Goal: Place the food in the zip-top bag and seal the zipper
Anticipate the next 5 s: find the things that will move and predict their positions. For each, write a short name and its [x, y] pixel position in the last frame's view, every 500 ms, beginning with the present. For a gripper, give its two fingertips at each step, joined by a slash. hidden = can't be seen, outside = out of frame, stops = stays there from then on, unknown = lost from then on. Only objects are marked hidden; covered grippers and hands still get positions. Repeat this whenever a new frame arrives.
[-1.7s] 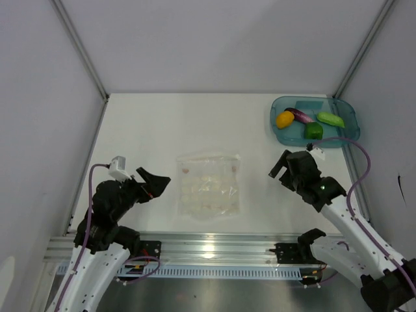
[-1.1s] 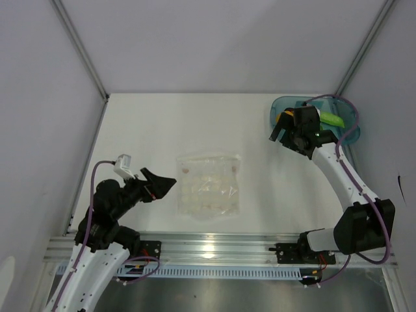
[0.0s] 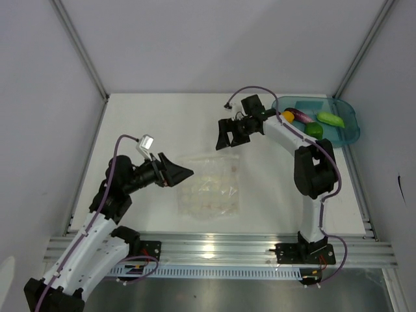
clear zip-top bag: [209, 185] [206, 195] [202, 206] [199, 192] [197, 188] [193, 190] [190, 192] [188, 194] [191, 190] [194, 186] [196, 183]
robot's left gripper: [182, 170]/[192, 170] [183, 174]/[192, 175] [184, 175]/[193, 175] [184, 172]/[193, 169] [178, 158]/[188, 160] [177, 162]/[190, 155] [180, 168]/[192, 157] [187, 169]/[196, 160] [196, 164]/[196, 164] stops
robot's right gripper: [217, 149]/[231, 146] [205, 162]/[213, 157] [210, 182]/[213, 180] [211, 171]/[211, 171] [215, 159]/[215, 159] [209, 166]/[209, 166] [204, 168]/[204, 168] [201, 169]/[201, 169] [197, 177]/[207, 167] [205, 161]/[218, 154] [201, 171]/[209, 166]

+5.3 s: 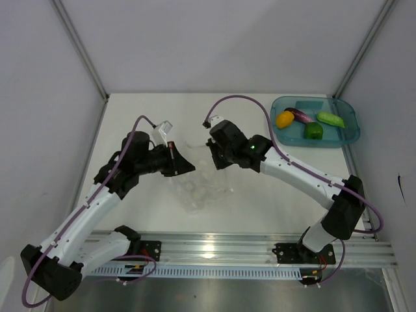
clear zip-top bag: [201, 177] [209, 174] [207, 180] [208, 174] [209, 174] [209, 176] [208, 178] [207, 180] [206, 181] [205, 180] [201, 178]
green bell pepper: [313, 131] [313, 131] [313, 131] [313, 131] [313, 131] [313, 131] [310, 131] [303, 126] [248, 118] [224, 158] [206, 174]
robot's left gripper: [194, 167]/[194, 167] [195, 168]/[195, 168] [202, 158]/[202, 158] [205, 153]/[205, 153] stops
robot's right gripper: [215, 161]/[215, 161] [229, 150]/[230, 150] [216, 139]/[236, 134] [285, 99]/[306, 106] [303, 116]/[324, 119] [306, 122]/[327, 124] [303, 131]/[320, 133] [303, 130]/[318, 132] [237, 124]/[252, 121] [218, 168]/[231, 163] [215, 167]/[234, 159]

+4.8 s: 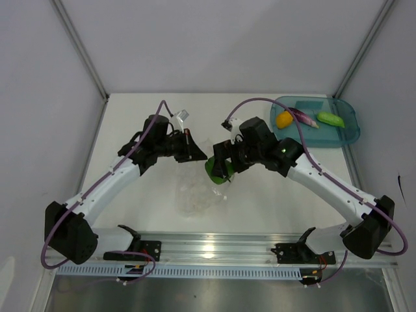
green bell pepper: [218, 170] [180, 184] [186, 187] [187, 188] [185, 192] stops
orange fruit: [285, 120] [285, 120] [285, 120] [285, 120] [287, 117] [287, 115] [288, 114] [289, 114] [288, 115] [287, 116] [292, 111]
robot's right gripper: [212, 173]/[231, 165] [224, 145]/[244, 140] [265, 118]/[286, 122] [275, 117]/[289, 130] [275, 111]/[286, 126] [274, 108]/[285, 122] [288, 103]/[299, 118] [288, 109]/[298, 125] [286, 108]/[296, 123] [287, 111]/[293, 118] [294, 103]/[301, 110]

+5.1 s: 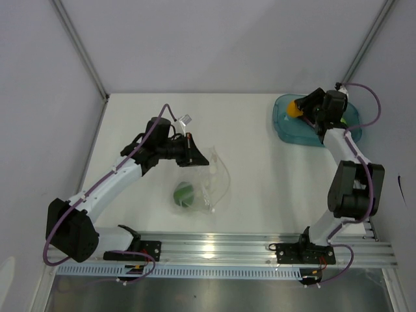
orange fruit: [295, 109] [261, 133] [238, 156] [218, 173] [200, 179] [200, 179] [201, 181] stops
robot's left gripper: [209, 163]/[209, 163] [211, 165]/[211, 165] [214, 164]/[214, 164] [215, 161]/[215, 161] [215, 160]/[215, 160] [214, 164]/[214, 164] [216, 167]/[216, 167] [217, 169]/[217, 169] stops
robot's right gripper: [297, 102]/[304, 110] [261, 127]/[270, 130] [235, 149]/[245, 150] [217, 177]/[230, 174] [232, 157]/[253, 158] [293, 105]/[310, 117] [296, 114]/[314, 123] [309, 105]/[328, 110] [298, 110]/[317, 113] [297, 121]/[315, 123] [302, 122]/[307, 123]

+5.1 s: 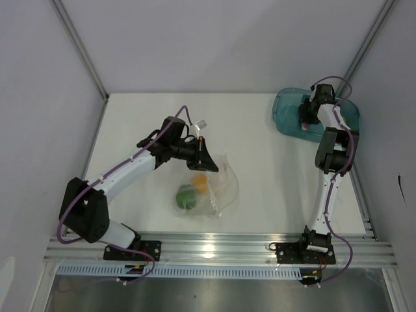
clear zip-top bag: [207, 187] [209, 186] [209, 186] [209, 185] [209, 185] [209, 185] [211, 184] [213, 182] [216, 182] [221, 187] [222, 189]
green bell pepper: [186, 197] [190, 197] [191, 198] [193, 198] [193, 198] [193, 198] [193, 195] [193, 191] [196, 191] [205, 205] [206, 208]
orange fruit: [200, 183] [204, 183] [206, 182] [207, 182] [207, 181] [207, 181] [206, 180] [204, 177] [204, 177] [211, 187] [208, 187]
purple eggplant: [304, 116] [300, 90] [272, 115] [246, 155] [234, 166] [230, 174] [228, 177] [224, 172] [221, 173] [223, 190] [221, 193]
robot's right gripper: [301, 122]/[307, 123] [299, 98]/[306, 99] [266, 119]/[272, 121] [240, 161]/[244, 162] [230, 168]/[234, 169] [229, 174]/[233, 177] [226, 188]/[230, 192] [224, 187]/[229, 190] [212, 171]/[228, 178] [235, 147]/[254, 154] [299, 103]/[317, 116]

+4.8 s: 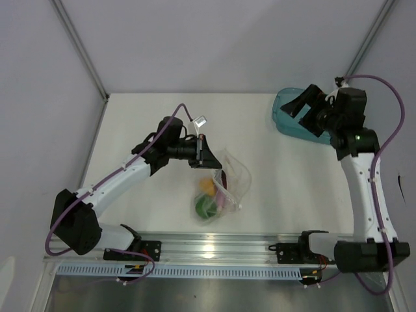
clear zip-top bag: [222, 187] [222, 191] [222, 194] stops
purple eggplant: [221, 191] [222, 195] [222, 198] [221, 200] [220, 200] [219, 200] stops
light green gourd: hidden [333, 118] [334, 118] [335, 118] [334, 117] [332, 116] [330, 114] hidden hidden hidden [324, 119]
robot's left gripper: [222, 166]/[222, 166] [223, 169]/[223, 169] [221, 176]/[221, 176] [220, 181]/[220, 181] [220, 182]/[220, 182] [220, 181]/[220, 181] [219, 178]/[219, 178] [220, 180]/[220, 180] [221, 180]/[221, 180] [225, 179]/[225, 179] [226, 180]/[226, 180]
robot's right gripper: [283, 108]/[299, 121] [309, 110]/[329, 117] [315, 112]/[336, 108] [323, 121]/[342, 114] [331, 121]/[343, 117] [328, 116]/[328, 116] [314, 107]/[334, 103] [317, 116]/[337, 110] [321, 117]/[340, 111] [312, 115]/[329, 110] [315, 116]/[323, 114]

